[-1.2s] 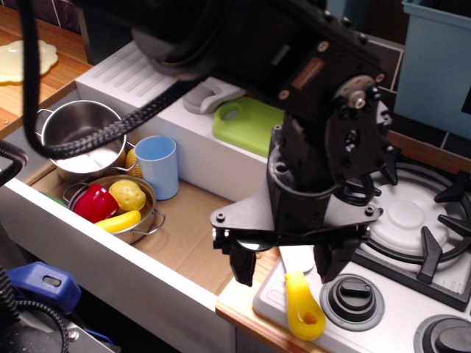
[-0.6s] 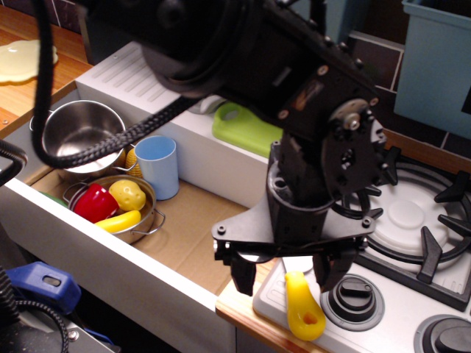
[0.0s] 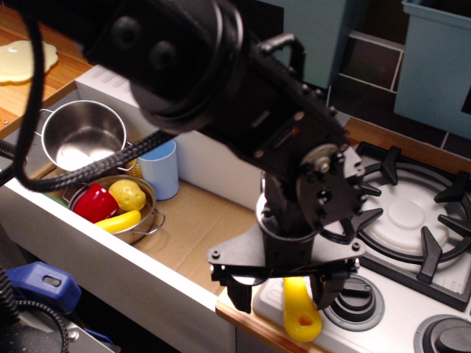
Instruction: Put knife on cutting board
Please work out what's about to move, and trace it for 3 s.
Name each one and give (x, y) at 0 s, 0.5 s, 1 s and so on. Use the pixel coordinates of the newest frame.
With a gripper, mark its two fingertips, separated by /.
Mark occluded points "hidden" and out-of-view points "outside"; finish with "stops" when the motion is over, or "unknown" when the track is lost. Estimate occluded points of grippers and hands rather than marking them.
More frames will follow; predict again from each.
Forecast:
toy knife with yellow handle: (297, 282) (293, 282) (282, 280) (276, 249) (272, 200) (280, 170) (284, 146)
black robot gripper: (244, 310)/(322, 307) (249, 318)/(320, 314) (255, 306)/(303, 302) (255, 268)/(293, 267) (252, 214)/(287, 217) (262, 182)/(294, 185) (268, 156)/(297, 159)

